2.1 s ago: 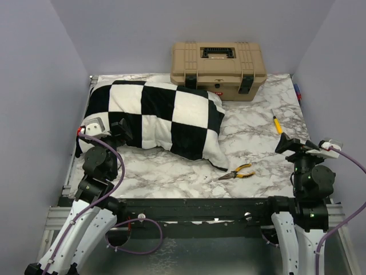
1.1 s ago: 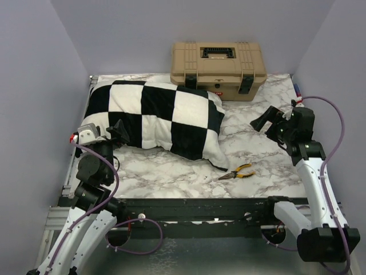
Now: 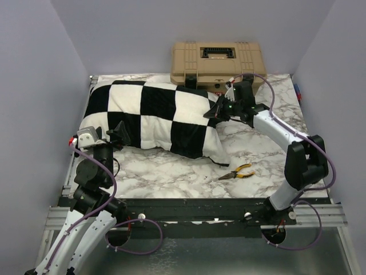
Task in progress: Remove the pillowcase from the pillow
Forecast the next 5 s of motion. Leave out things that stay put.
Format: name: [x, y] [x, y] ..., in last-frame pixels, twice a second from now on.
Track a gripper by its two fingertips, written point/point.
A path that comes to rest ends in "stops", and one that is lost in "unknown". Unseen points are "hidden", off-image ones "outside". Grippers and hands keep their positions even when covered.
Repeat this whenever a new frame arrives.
black and white checkered pillowcase: [154, 119] [178, 132] [183, 140] [184, 140] [184, 141] [185, 137] [190, 126] [199, 108] [186, 125] [185, 122] [186, 116]
robot's left gripper: [101, 126]/[122, 121] [102, 126]/[123, 121] [107, 125]/[127, 121] [107, 125]/[128, 121] [108, 125]/[129, 121] [110, 125]/[131, 121] [111, 125]/[131, 121] [111, 125]/[131, 121] [121, 126]/[140, 123] [159, 143]/[172, 140] [179, 146]/[191, 143]
robot's right gripper: [205, 116]/[205, 116] [227, 132]/[227, 132] [229, 137]/[247, 139] [216, 104]/[234, 103] [196, 106]/[210, 105] [193, 119]/[193, 119] [194, 92]/[194, 92] [206, 86]/[207, 86] [197, 106]/[198, 106] [197, 102]/[197, 102] [190, 104]/[190, 104]

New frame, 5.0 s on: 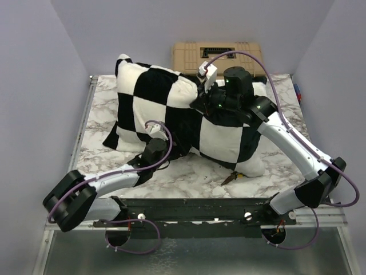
black and white checkered pillowcase: [186, 116] [189, 102] [186, 113] [184, 124] [181, 145] [176, 166] [173, 167] [163, 156] [147, 137] stops
robot's left gripper: [179, 146]/[191, 143] [187, 134]/[200, 130] [178, 149]/[191, 145] [155, 141]/[167, 137] [134, 138]/[150, 133] [131, 136]/[149, 133] [118, 127]/[139, 124] [119, 130]/[139, 128] [119, 130]/[139, 128] [130, 129]/[150, 131] [153, 118]/[172, 125]
robot's right gripper: [190, 104]/[190, 104] [194, 121]/[194, 120] [192, 140]/[192, 140] [188, 150]/[193, 143] [192, 136]/[199, 122] [189, 146]/[202, 138] [186, 157]/[198, 152] [176, 139]/[176, 139] [165, 113]/[165, 113] [171, 109]/[183, 108] [196, 121]/[216, 122]

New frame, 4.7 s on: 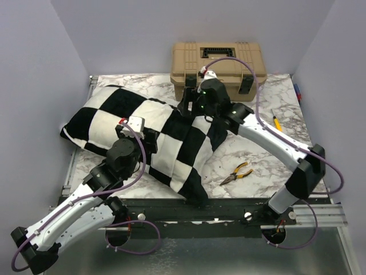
robot's left gripper: [136, 129]/[156, 133] [163, 113]/[182, 120] [175, 115]/[192, 123] [171, 122]/[187, 130] [159, 119]/[173, 125] [147, 116]/[160, 119] [153, 118]/[166, 122] [154, 119]/[166, 122] [154, 119]/[167, 123] [155, 119]/[170, 123] [164, 116]/[179, 121]
robot's right gripper: [178, 107]/[194, 106] [201, 124]/[221, 125] [209, 126]/[228, 128] [196, 131]/[214, 132] [198, 136]/[216, 139] [201, 135]/[219, 138] [186, 111]/[205, 113] [188, 120]/[207, 121] [223, 132]/[242, 138] [215, 141]/[220, 143] [210, 142]/[211, 142]

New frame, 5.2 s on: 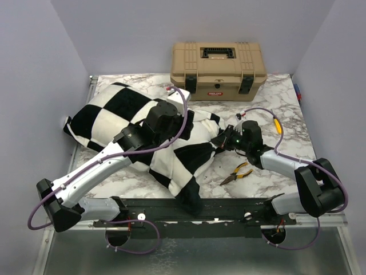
black and white checkered pillowcase: [145, 136] [145, 136] [145, 136] [144, 137] [143, 137] [142, 138] [142, 137] [145, 134] [144, 132] [143, 132] [137, 131]
white pillow: [145, 134] [145, 134] [145, 134] [145, 134] [143, 133] [141, 133] [141, 132] [143, 128] [143, 127] [142, 127] [138, 125]
robot's left gripper: [178, 119]/[192, 125] [207, 133]/[220, 142] [193, 129]/[208, 136] [191, 135]/[202, 140] [191, 138]/[191, 138] [176, 135]/[176, 135] [176, 129]/[177, 129] [188, 116]/[188, 116] [186, 118]/[186, 118] [183, 118]/[183, 118] [175, 113]/[175, 113]
robot's right gripper: [210, 142]/[210, 142] [211, 143]/[211, 143] [212, 144]/[212, 145] [212, 146]/[212, 146] [213, 145]/[214, 145] [218, 143]/[218, 143] [218, 146]/[218, 146] [215, 139]/[220, 140] [182, 141]/[195, 137] [171, 148]/[185, 143] [188, 156]/[188, 156]

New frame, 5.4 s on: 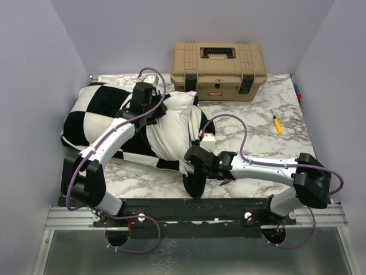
black and white checkered pillowcase: [132, 129] [132, 130] [132, 132] [132, 132] [132, 132] [132, 130] [132, 129] [132, 128] [137, 127] [145, 123] [149, 121]
white pillow: [134, 124] [135, 125] [136, 126] [137, 127] [137, 128] [137, 126] [137, 124] [138, 124] [147, 121] [172, 120] [184, 124]
robot's left gripper: [164, 107]/[164, 107] [167, 108]/[167, 108] [177, 112]/[177, 112] [179, 113]/[179, 113] [180, 113]/[181, 114] [166, 101]/[177, 104] [155, 138]/[166, 140] [159, 149]/[167, 150] [162, 145]/[162, 145] [150, 132]/[150, 132] [139, 130]/[139, 130]
robot's right gripper: [197, 167]/[198, 167] [195, 166]/[197, 166] [197, 153]/[209, 154] [180, 156]/[197, 153] [176, 155]/[178, 155] [183, 146]/[183, 145] [185, 142]/[185, 142] [186, 144]/[186, 144] [193, 141]/[194, 140] [220, 134]/[220, 134] [230, 145]/[230, 145]

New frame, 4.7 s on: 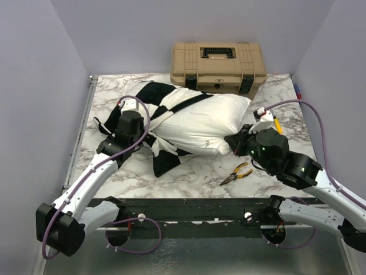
black and white checkered pillowcase: [149, 121] [149, 121] [148, 119] [148, 119] [148, 119] [148, 119] [142, 116] [142, 116] [141, 115] stops
white pillow: [184, 120] [183, 126] [179, 130] [179, 131] [179, 131] [179, 131] [166, 135] [162, 138] stops
robot's left gripper: [141, 129]/[141, 129] [131, 131]/[140, 130] [132, 112]/[148, 110] [142, 118]/[157, 117] [144, 119]/[159, 119] [145, 119]/[160, 120] [146, 119]/[161, 120] [161, 107]/[177, 111] [195, 114]/[208, 123] [196, 123]/[203, 130] [182, 116]/[182, 116]
robot's right gripper: [229, 136]/[229, 136] [218, 151]/[219, 151] [201, 164]/[205, 162] [195, 161]/[210, 153] [215, 128]/[233, 126] [222, 115]/[236, 120] [208, 131]/[215, 133] [207, 138]/[207, 138] [206, 138]/[206, 138] [207, 138]/[207, 138] [211, 140]/[211, 140]

